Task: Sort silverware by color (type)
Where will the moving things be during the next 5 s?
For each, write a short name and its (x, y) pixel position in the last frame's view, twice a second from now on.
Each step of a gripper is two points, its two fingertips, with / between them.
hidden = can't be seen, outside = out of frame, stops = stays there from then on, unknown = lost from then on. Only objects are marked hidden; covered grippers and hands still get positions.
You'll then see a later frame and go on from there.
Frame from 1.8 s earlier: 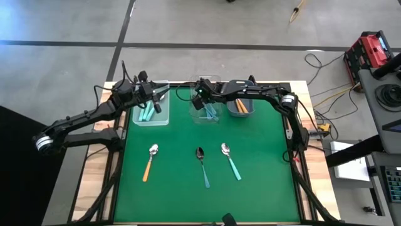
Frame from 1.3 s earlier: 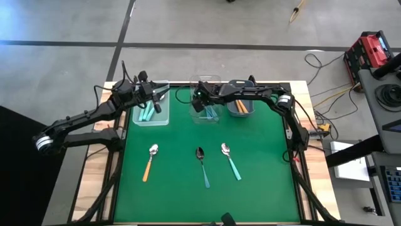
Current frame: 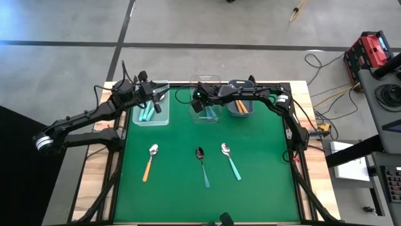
robot's left gripper: (169, 84)/(170, 87) (169, 84)/(170, 87) (169, 84)/(170, 87) (172, 92)/(173, 95) (176, 111)/(177, 114) (168, 142)/(169, 145) (154, 159)/(156, 161) (149, 158)/(152, 160) stops
robot's right gripper: (204, 99)/(204, 99) (203, 99)/(204, 98) (202, 99)/(205, 97) (197, 100)/(199, 98) (197, 106)/(199, 103) (197, 115)/(198, 112) (198, 122)/(199, 118) stops

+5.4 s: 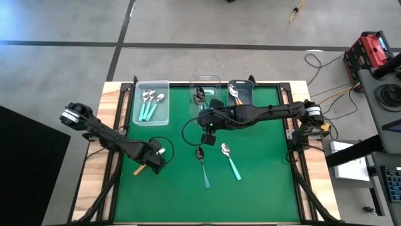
orange-handled spoon: (150, 161) (161, 159) (164, 158) (164, 159) (164, 158) (163, 158) (164, 157) (165, 157) (168, 148) (170, 137) (173, 135)
robot's left gripper: (152, 158)/(152, 159) (162, 155)/(162, 155) (163, 152)/(163, 152) (165, 156)/(166, 159) (164, 155)/(167, 162) (164, 155)/(166, 161) (164, 157)/(164, 158) (165, 157)/(166, 158) (168, 142)/(169, 143) (172, 134)/(173, 135) (176, 131)/(176, 132)
robot's right gripper: (201, 124)/(202, 120) (201, 126)/(202, 123) (205, 131)/(205, 128) (207, 133)/(208, 130) (207, 133)/(208, 130) (206, 133)/(207, 130) (206, 133)/(207, 130) (204, 134)/(204, 131) (195, 143)/(195, 138) (184, 139)/(186, 131) (182, 129)/(185, 121)

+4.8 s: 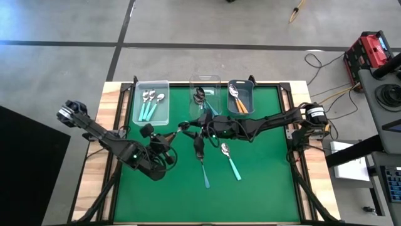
orange-handled spoon: (172, 136) (175, 134) (177, 134) (191, 132) (202, 130) (200, 129) (199, 127) (199, 128) (199, 128) (200, 125) (201, 123)
robot's left gripper: (174, 133)/(175, 134) (178, 131)/(179, 132) (179, 131)/(180, 132) (177, 132)/(182, 139) (180, 147)/(180, 155) (185, 136)/(186, 143) (192, 127)/(194, 137) (202, 134)/(203, 142) (202, 135)/(202, 135) (202, 133)/(202, 133) (202, 127)/(202, 128)
robot's right gripper: (183, 131)/(186, 123) (182, 127)/(184, 120) (183, 123)/(183, 123) (185, 124)/(185, 124) (198, 128)/(198, 128) (195, 125)/(195, 125) (195, 125)/(195, 125) (195, 125)/(195, 125) (195, 127)/(195, 125) (196, 126)/(197, 118) (198, 128)/(199, 120)

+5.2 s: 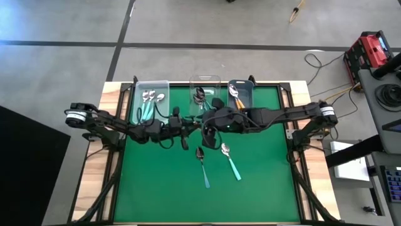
orange-handled spoon: (202, 122) (201, 122) (204, 118) (209, 110) (218, 97) (226, 83) (236, 85) (240, 89) (238, 95) stops
robot's left gripper: (201, 123)/(201, 124) (201, 121)/(201, 122) (200, 119)/(202, 124) (194, 114)/(196, 122) (167, 96)/(172, 103) (160, 93)/(165, 100) stops
robot's right gripper: (195, 125)/(197, 118) (189, 122)/(190, 118) (190, 120)/(190, 119) (197, 110)/(197, 109) (204, 89)/(204, 89) (220, 83)/(220, 83) (232, 86)/(232, 86) (236, 89)/(237, 89) (236, 93)/(236, 93) stops

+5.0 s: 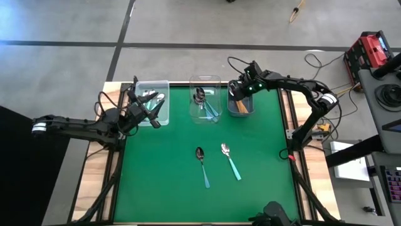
robot's right gripper: (235, 96)/(235, 95) (235, 95)/(235, 95) (234, 94)/(235, 93) (234, 94)/(235, 94) (233, 94)/(236, 93) (233, 92)/(236, 91) (228, 93)/(231, 92) (219, 115)/(221, 113) (214, 136)/(216, 134) (212, 147)/(215, 144) (216, 155)/(219, 152)

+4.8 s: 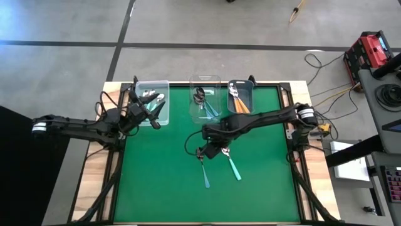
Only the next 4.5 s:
mint-handled spoon: (231, 161) (231, 161) (231, 161) (231, 161) (231, 160) (231, 159) (225, 149) (210, 129) (201, 117) (199, 117)
robot's left gripper: (160, 94)/(165, 101) (160, 94)/(165, 101) (160, 94)/(165, 101) (160, 94)/(165, 101) (160, 94)/(165, 101) (160, 94)/(165, 101) (163, 99)/(167, 106) (167, 104)/(170, 112) (177, 107)/(180, 115) (188, 103)/(191, 111)
robot's right gripper: (214, 151)/(217, 148) (222, 161)/(225, 158) (227, 163)/(232, 159) (228, 164)/(234, 160) (229, 163)/(232, 161) (231, 162)/(232, 161) (223, 150)/(224, 149) (201, 127)/(202, 126) (192, 114)/(193, 113) (192, 113)/(192, 112)

